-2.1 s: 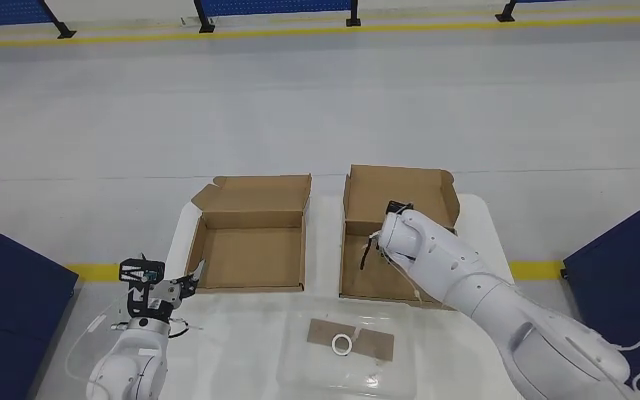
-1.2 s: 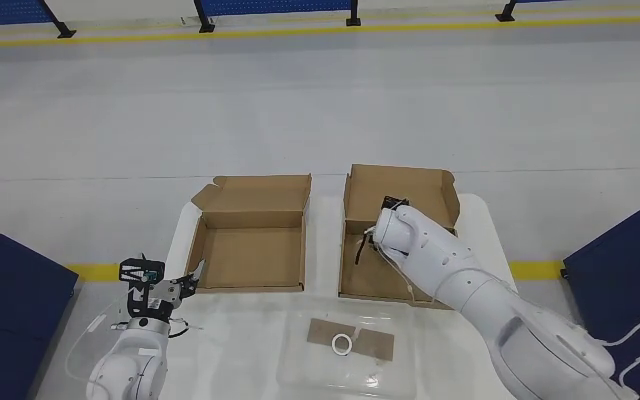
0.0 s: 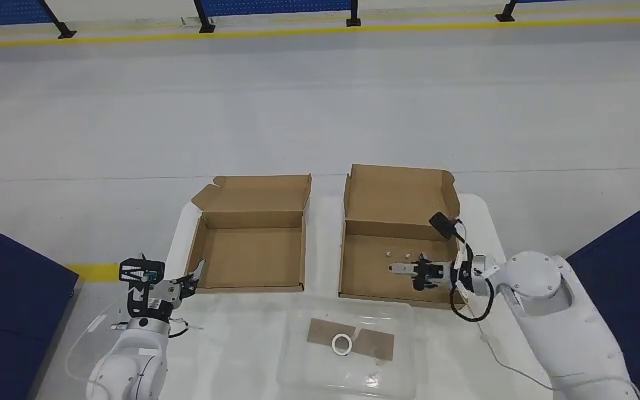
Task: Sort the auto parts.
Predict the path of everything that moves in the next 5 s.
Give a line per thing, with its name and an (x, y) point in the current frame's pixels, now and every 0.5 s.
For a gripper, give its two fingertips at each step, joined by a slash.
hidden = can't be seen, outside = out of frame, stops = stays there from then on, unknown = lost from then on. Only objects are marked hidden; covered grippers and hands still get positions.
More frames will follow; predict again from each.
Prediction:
robot's left gripper: (145, 253)/(209, 260) (145, 253)/(209, 260) (145, 253)/(209, 260) (172, 253)/(232, 275) (187, 249)/(243, 280) (206, 253)/(256, 293) (264, 264)/(293, 326) (271, 269)/(295, 334) (308, 289)/(320, 358) (315, 303)/(325, 371) (328, 311)/(342, 375)
robot's right gripper: (390, 266)/(413, 278) (426, 304)/(428, 300) stops

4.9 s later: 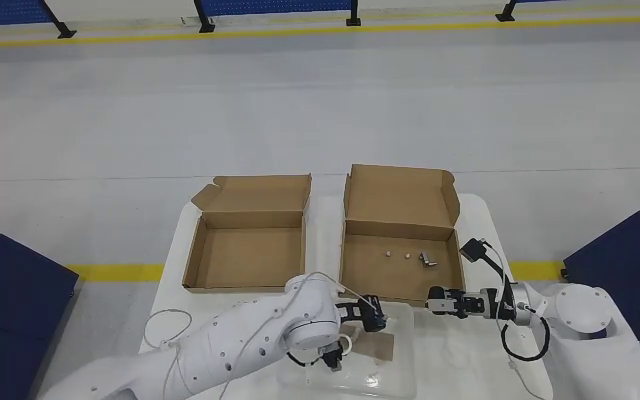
robot's left gripper: (326, 310)/(340, 375) (331, 310)/(345, 373) (331, 308)/(350, 366) (330, 311)/(351, 368) (333, 323)/(345, 353) (336, 327)/(343, 346) (338, 330)/(344, 345) (339, 329)/(345, 345) (341, 336)/(342, 337) (343, 334)/(344, 336) (351, 338)/(352, 339)

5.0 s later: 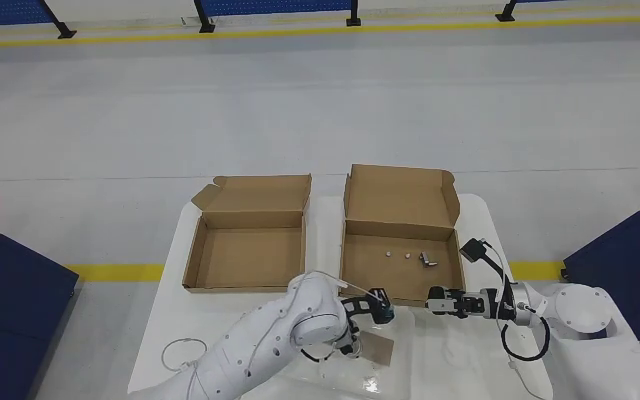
white ring part: (353, 347) (353, 349) (353, 351) (353, 351) (354, 340) (349, 321) (326, 280) (308, 269) (316, 265) (282, 269) (323, 272)
robot's left gripper: (351, 338)/(352, 339) (358, 342)/(358, 343) (357, 341)/(357, 343) (360, 343)/(360, 345) (366, 319)/(365, 322) (364, 309)/(364, 312) (338, 255)/(337, 258) (313, 248)/(311, 251) (328, 247)/(327, 250) (303, 257)/(301, 260) (347, 254)/(346, 256)

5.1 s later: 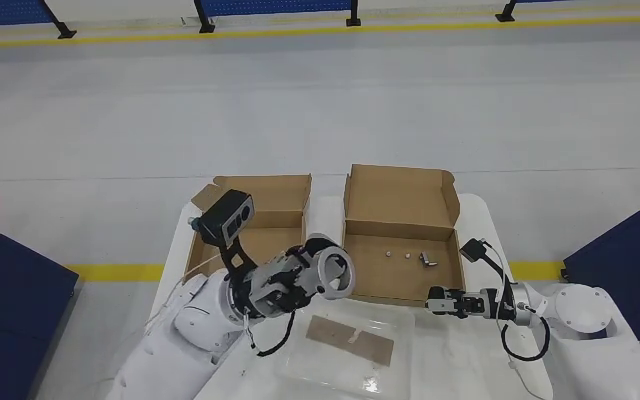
white ring part: (335, 273) (302, 260) (318, 249) (320, 231) (305, 224) (288, 221) (272, 217) (256, 213) (257, 215) (259, 223) hidden
robot's left gripper: (347, 256)/(346, 258) (321, 244)/(319, 247) (331, 234)/(330, 236) (324, 222)/(325, 223) (310, 217)/(311, 217) (283, 217)/(284, 217) (262, 220)/(264, 219) (251, 216)/(253, 216) (252, 216)/(253, 215) (255, 226)/(256, 226) (256, 241)/(258, 241)

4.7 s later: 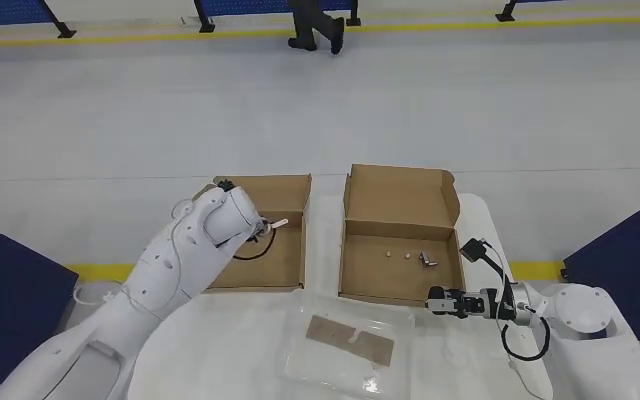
white ring part: (260, 227) hidden hidden hidden hidden (267, 260) stops
robot's left gripper: (256, 230)/(258, 229) (257, 245)/(258, 244) (264, 255)/(265, 254) (262, 258)/(263, 257) (263, 260)/(264, 259) (263, 263)/(264, 262) (256, 266)/(272, 254) (247, 258)/(286, 228) (255, 253)/(294, 224) (272, 242)/(308, 212) (305, 255)/(324, 228)

